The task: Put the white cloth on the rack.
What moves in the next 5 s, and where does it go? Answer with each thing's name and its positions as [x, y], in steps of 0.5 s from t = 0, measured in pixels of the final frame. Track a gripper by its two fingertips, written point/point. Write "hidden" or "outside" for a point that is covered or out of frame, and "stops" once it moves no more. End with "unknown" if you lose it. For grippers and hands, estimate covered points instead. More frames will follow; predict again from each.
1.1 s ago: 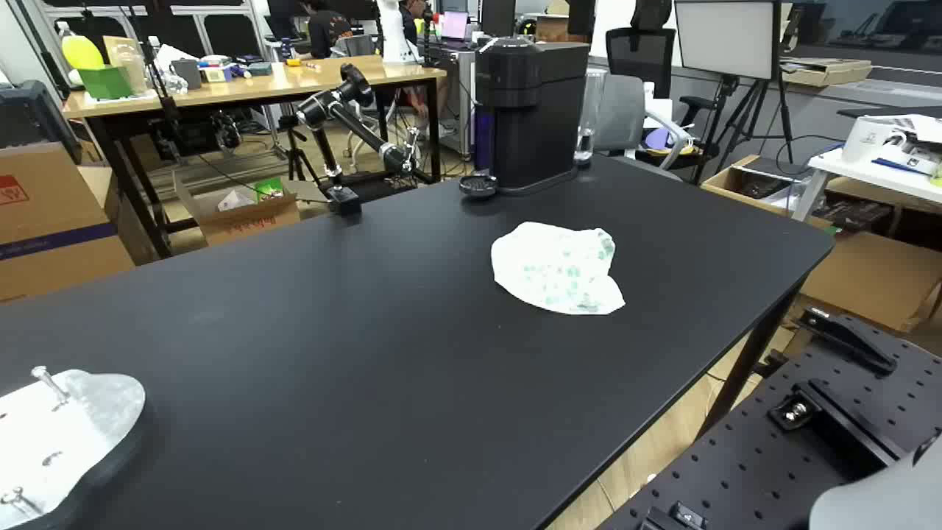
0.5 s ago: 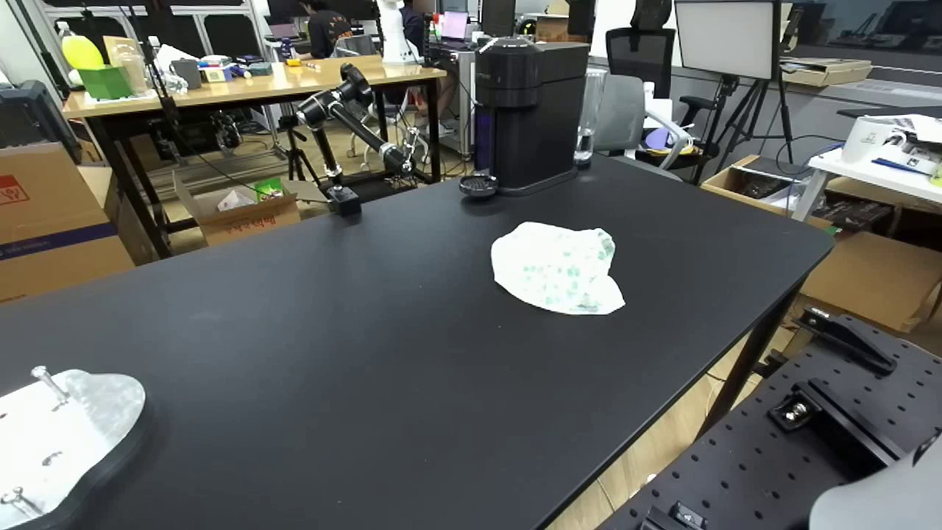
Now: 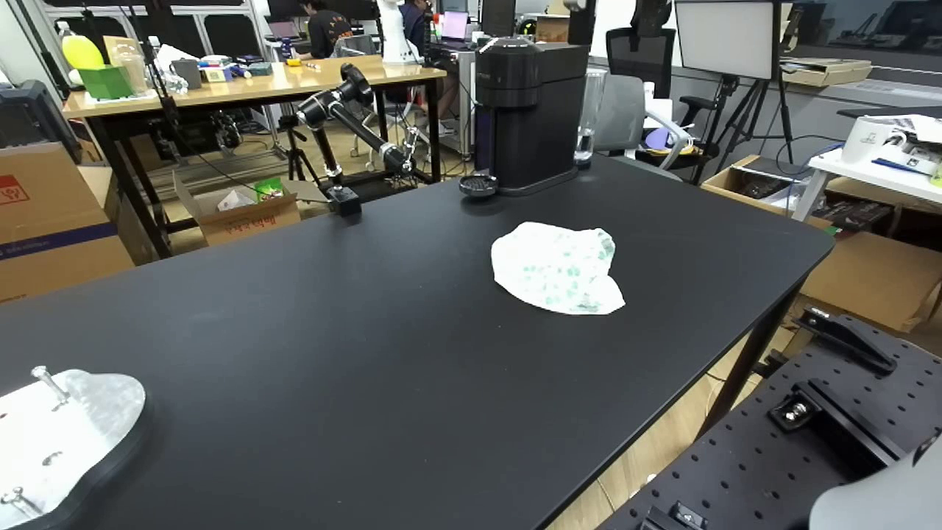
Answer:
white cloth with green pattern: [556, 268] [556, 268] [556, 268] [556, 268] [556, 269] [556, 269] [560, 260] [559, 227] [523, 138] [473, 78] [437, 92]
gripper: [643, 34]/[581, 42] [634, 102]/[585, 122] [614, 169]/[577, 192] [598, 212]/[569, 236] [604, 228]/[576, 252] [604, 236]/[586, 250] [593, 237]/[591, 238] [576, 176]/[575, 176] [523, 51]/[522, 51] outside outside

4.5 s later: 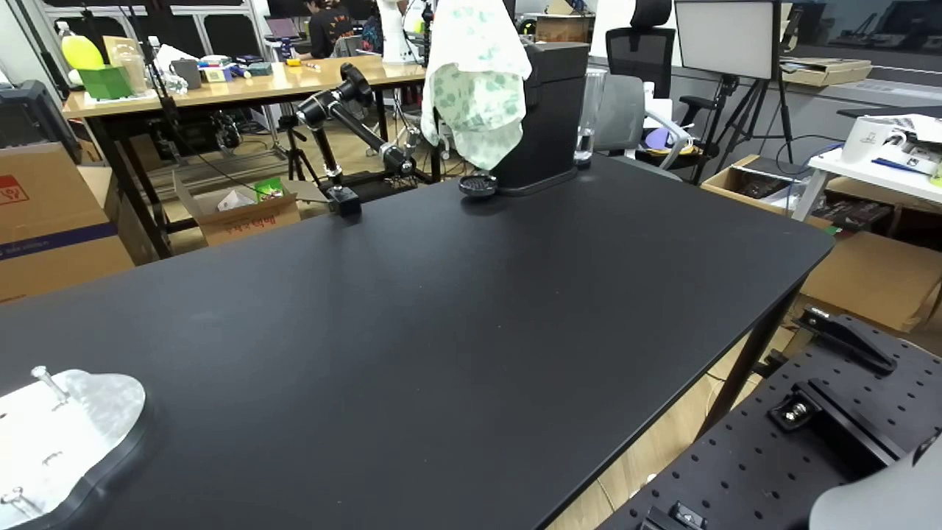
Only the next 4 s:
white cloth with green pattern: [475, 77] [439, 91] [403, 105] [378, 115] [376, 115] [373, 115] [383, 142] [402, 188] [402, 188]
gripper: outside outside [359, 25]/[358, 25] [347, 47]/[345, 47] [345, 47]/[344, 47] [339, 46]/[338, 46] [384, 81]/[367, 82] [461, 125]/[413, 129] [482, 106]/[420, 109]

